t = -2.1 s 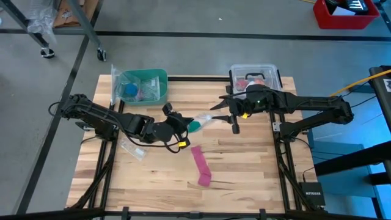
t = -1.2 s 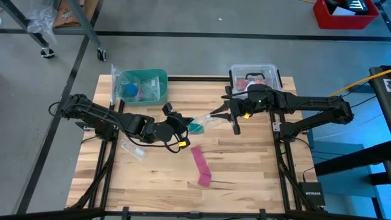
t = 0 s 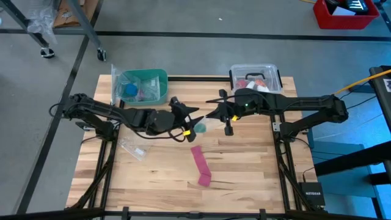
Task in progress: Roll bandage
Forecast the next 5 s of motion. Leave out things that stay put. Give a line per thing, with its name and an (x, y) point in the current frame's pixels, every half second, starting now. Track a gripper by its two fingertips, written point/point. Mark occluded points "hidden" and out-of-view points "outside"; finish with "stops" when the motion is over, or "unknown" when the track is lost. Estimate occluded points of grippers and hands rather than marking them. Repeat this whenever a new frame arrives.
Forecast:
robot's left gripper: (199, 109)/(203, 116) (203, 111)/(206, 118) (203, 115)/(204, 116) (202, 117)/(202, 118) (194, 122)/(194, 123) (200, 121)/(200, 121) (201, 120)/(201, 120) (203, 119)/(203, 120) (203, 119)/(203, 120) (201, 121)/(201, 121) (193, 125)/(193, 126)

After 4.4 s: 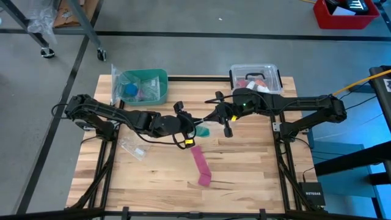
green bandage roll: (201, 131) (199, 133) (197, 134) (196, 134) (197, 134) (199, 131) (200, 127) (195, 122) (166, 99) (140, 92) (136, 92)
clear zip bag: (209, 128) (207, 129) (206, 130) (205, 130) (206, 129) (206, 127) (207, 123) (202, 115) (171, 88) (142, 79) (135, 82)
robot's left gripper: (202, 120)/(202, 120) (195, 124)/(195, 125) (185, 130)/(185, 130) (178, 134)/(178, 134) (180, 135)/(180, 137) (190, 127)/(193, 135) (195, 120)/(196, 121) (193, 117)/(193, 117) (166, 91)/(166, 91) (139, 80)/(139, 80) (135, 84)/(135, 84)
robot's right gripper: (204, 120)/(204, 120) (205, 120)/(205, 120) (204, 120)/(204, 120) (205, 120)/(205, 120) (205, 120)/(205, 120) (205, 121)/(205, 121) (203, 121)/(203, 121) (208, 115)/(207, 113) (237, 99)/(237, 96) (250, 97)/(250, 94) (251, 100)/(251, 97)

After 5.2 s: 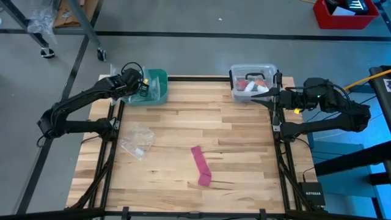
robot's left gripper: (136, 84)/(136, 84) (131, 82)/(134, 82) (131, 76)/(139, 79) (129, 79)/(134, 84) (138, 95)/(139, 102) (154, 110)/(152, 117) (156, 113)/(156, 120) (157, 113)/(158, 120) (155, 120)/(157, 126) (155, 119)/(157, 125) (153, 116)/(154, 122)
robot's right gripper: (251, 100)/(251, 97) (248, 101)/(249, 99) (249, 97)/(249, 94) (259, 100)/(260, 97) (245, 115)/(246, 113) (240, 120)/(240, 118) (238, 124)/(238, 122) (238, 124)/(238, 122) (237, 125)/(238, 122) (238, 124)/(238, 122) (241, 121)/(241, 119)

